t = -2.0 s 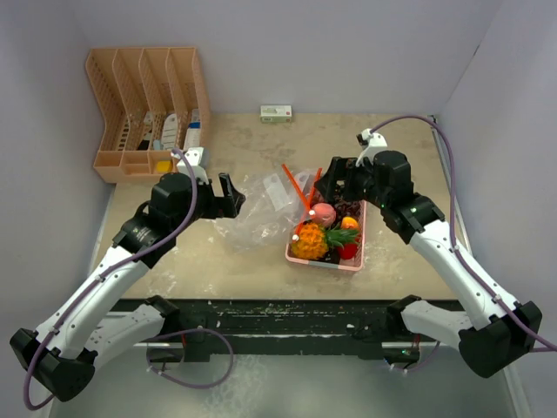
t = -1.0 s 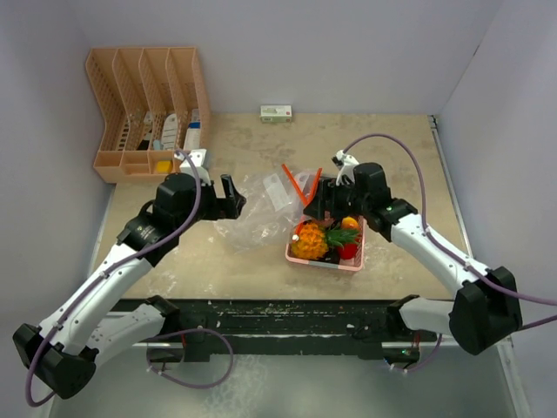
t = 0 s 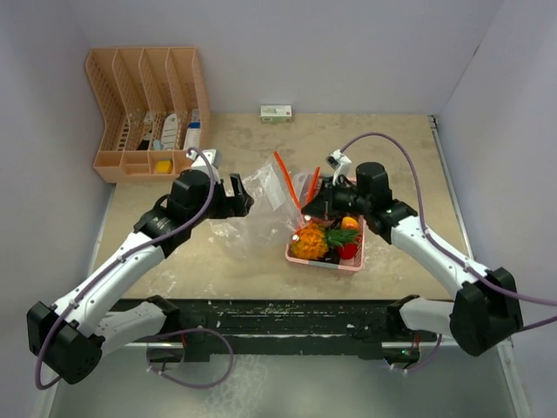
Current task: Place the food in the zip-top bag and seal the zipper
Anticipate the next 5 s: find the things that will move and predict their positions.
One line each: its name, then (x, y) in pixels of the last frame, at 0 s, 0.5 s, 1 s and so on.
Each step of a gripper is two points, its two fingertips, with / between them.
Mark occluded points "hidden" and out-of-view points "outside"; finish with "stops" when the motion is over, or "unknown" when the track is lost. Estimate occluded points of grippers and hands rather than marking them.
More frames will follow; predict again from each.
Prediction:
clear zip-top bag with orange zipper: (259, 208) (261, 217) (255, 224) (256, 222) (259, 219) (260, 215) (260, 215) (262, 214) (256, 215) (246, 210) (238, 216)
robot's left gripper: (224, 201)/(252, 200) (260, 194)/(279, 189) (275, 205)/(290, 200) (286, 210)/(295, 208) (291, 209)/(291, 209) (286, 206)/(286, 206) (281, 214)/(281, 214) (283, 217)/(283, 217) (228, 201)/(228, 201) (224, 200)/(224, 200) (235, 214)/(235, 214)
robot's right gripper: (302, 210)/(302, 210) (306, 222)/(306, 222) (301, 226)/(301, 226) (301, 225)/(301, 225) (300, 225)/(300, 225) (295, 224)/(311, 211) (286, 214)/(301, 207) (289, 204)/(292, 203) (304, 203)/(305, 203) (277, 216)/(298, 207) (293, 210)/(319, 205)

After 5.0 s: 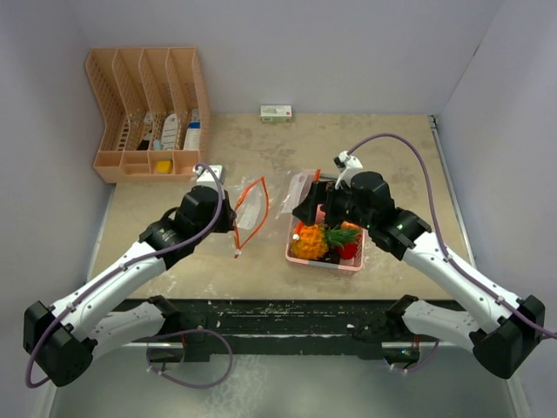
toy pineapple: (320, 240) (320, 240) (320, 240) (320, 240) (320, 240) (321, 236) (331, 221) (327, 201) (283, 190) (266, 191) (268, 197)
robot's left gripper: (235, 214)/(235, 214) (235, 210)/(235, 210) (236, 206)/(236, 206) (235, 206)/(235, 206) (234, 207)/(234, 207) (234, 209)/(234, 209) (234, 210)/(234, 210) (235, 210)/(235, 210) (237, 208)/(237, 208) (235, 206)/(235, 206) (237, 202)/(237, 202)
robot's right gripper: (294, 210)/(319, 206) (315, 230)/(342, 234) (318, 236)/(339, 254) (322, 225)/(339, 247) (323, 223)/(341, 245) (333, 226)/(334, 227) (340, 197)/(343, 199) (342, 180)/(347, 180) (288, 170)/(290, 170) (280, 175)/(281, 176) (283, 179)/(285, 179)

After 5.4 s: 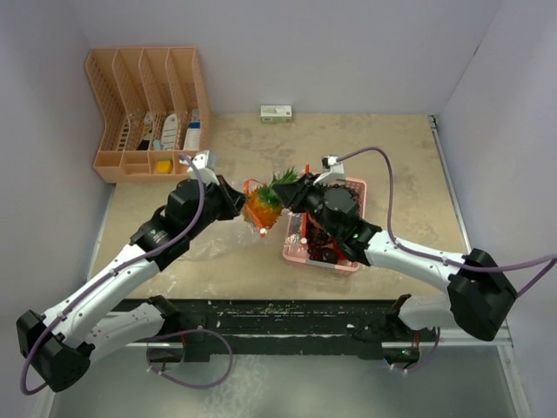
clear zip-top bag with orange zipper: (231, 223) (238, 223) (241, 221) (243, 219) (241, 213) (238, 199) (225, 214) (222, 225) stops
clear zip-top bag with orange zipper: (274, 204) (274, 204) (273, 204) (272, 205) (272, 198) (274, 181) (277, 171) stops
toy pineapple: (269, 201) (262, 208) (254, 214) (247, 220) (244, 218) (242, 211) (211, 233) (206, 241) (212, 240) stops
robot's left gripper: (247, 196)/(247, 196) (252, 199)/(252, 199) (253, 197)/(253, 197) (249, 200)/(249, 200) (245, 200)/(245, 200) (216, 197)/(216, 197) (177, 195)/(177, 195) (217, 214)/(217, 214) (219, 206)/(219, 206) stops
robot's right gripper: (276, 185)/(279, 185) (269, 184)/(273, 185) (253, 199)/(272, 198) (282, 192)/(305, 192) (275, 216)/(293, 215) (262, 186)/(262, 186) (251, 185)/(252, 184) (273, 211)/(302, 203) (308, 210)/(338, 210) (311, 221)/(332, 221) (310, 205)/(331, 204)

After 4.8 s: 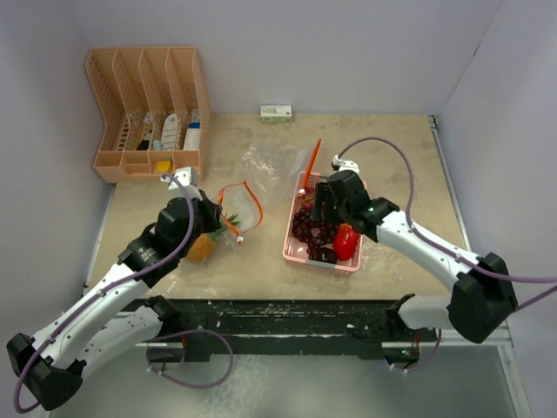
clear zip-top bag with orange zipper: (222, 226) (225, 225) (228, 225) (231, 225) stops
pink peach: hidden hidden (253, 204) (254, 219) (257, 219) stops
red and yellow mango: (346, 239) (346, 239) (346, 239) (346, 239) (346, 241) (342, 243) (334, 235) (314, 209) (269, 196) (247, 213) (231, 234)
dark purple plum: (326, 255) (326, 255) (326, 255) (326, 255) (325, 255) (320, 254) (314, 253) (314, 253) (314, 253) (314, 253) hidden
robot's left gripper: (220, 206)/(220, 206) (227, 205)/(227, 205) (228, 206)/(228, 206) (230, 206)/(230, 206) (227, 204)/(227, 204) (227, 205)/(227, 205) (228, 206)/(228, 206) (229, 206)/(229, 206) (231, 207)/(231, 207) stops
robot's right gripper: (314, 211)/(335, 211) (269, 208)/(286, 201) (241, 215)/(263, 205) (272, 208)/(301, 200) (321, 223)/(352, 224) (325, 239)/(355, 239) (330, 238)/(348, 239) (307, 191)/(324, 192) (255, 183)/(270, 182) (245, 199)/(260, 199) (236, 211)/(262, 207)

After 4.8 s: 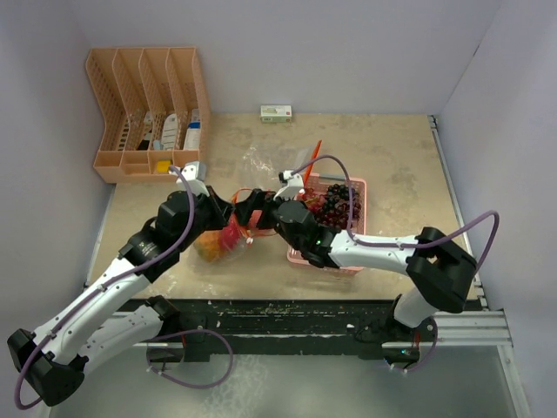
clear zip-top bag with orange zipper: (234, 225) (236, 225) (237, 225) (238, 225) (238, 225) (238, 225) (238, 225) (242, 221) (250, 217) (258, 216) (257, 212)
toy pineapple: (219, 240) (220, 240) (221, 239) (222, 239) (222, 239) (222, 239) (221, 239) (228, 237) (242, 234) (251, 233) (251, 231)
pink peach: (259, 221) (260, 221) (261, 221) (262, 220) (262, 220) (262, 220) (262, 220) (259, 220) (261, 219) (269, 218) (268, 212)
red and yellow mango: (231, 232) (232, 236) (232, 236) (232, 235) (232, 235) (232, 235) (227, 237) (230, 234) (238, 231) (246, 229) (246, 227)
dark purple plum: hidden (314, 253) (314, 252) (314, 252) hidden (243, 210) (241, 212) (240, 213) (248, 214) (259, 213) (257, 211)
robot's left gripper: (234, 205)/(234, 205) (234, 205)/(234, 205) (232, 204)/(232, 204) (229, 203)/(229, 203) (229, 203)/(229, 203) (229, 204)/(229, 204) (230, 204)/(230, 204) (228, 205)/(228, 205) (237, 206)/(241, 206) (218, 213)/(240, 224) (237, 233)/(250, 243)
robot's right gripper: (232, 206)/(258, 205) (276, 210)/(306, 209) (298, 245)/(328, 245) (304, 256)/(324, 257) (283, 216)/(303, 214) (236, 203)/(261, 196) (252, 198)/(278, 192) (277, 220)/(280, 219) (274, 202)/(274, 202) (282, 207)/(282, 207) (276, 195)/(276, 195)

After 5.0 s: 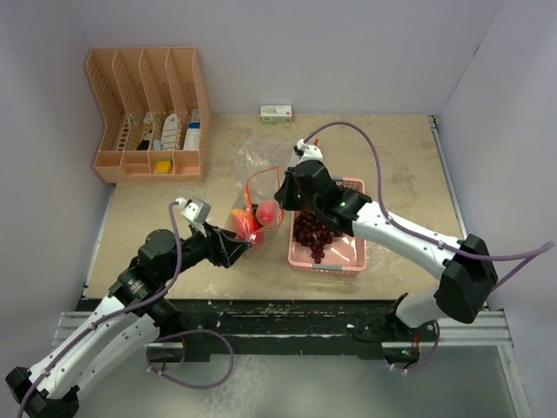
clear zip-top bag with orange zipper: (257, 212) (253, 209) (247, 207) (245, 205) (247, 211) (250, 226) (251, 229) stops
toy pineapple: (251, 231) (249, 231) (245, 233) (245, 233) (245, 236) (243, 248) stops
pink peach: (268, 212) (264, 209) (258, 205) (257, 203) (262, 208) (265, 221) (267, 227) (265, 230) (264, 229) (264, 227) (265, 224)
red and yellow mango: (246, 227) (243, 226) (239, 225) (239, 223) (238, 225) (234, 232) (235, 235) (232, 237) (231, 237) (230, 236) (231, 231)
dark purple plum: (257, 211) (253, 209) (245, 210) (244, 208) (248, 214) (253, 231) (253, 234) hidden hidden hidden hidden
robot's left gripper: (237, 233)/(250, 243) (236, 227)/(250, 239) (233, 224)/(247, 233) (238, 223)/(247, 229) (234, 217)/(235, 218) (225, 218)/(226, 218) (226, 232)/(227, 232) (224, 233)/(224, 234) (223, 230)/(224, 231) (222, 226)/(223, 227) (214, 221)/(220, 225)
robot's right gripper: (277, 195)/(277, 195) (271, 189)/(271, 189) (267, 185)/(267, 185) (263, 179)/(263, 179) (279, 187)/(279, 187) (280, 201)/(295, 193) (238, 210)/(241, 180) (239, 230)/(224, 202) (237, 235)/(228, 210) (228, 233)/(226, 224) (228, 220)/(228, 220)

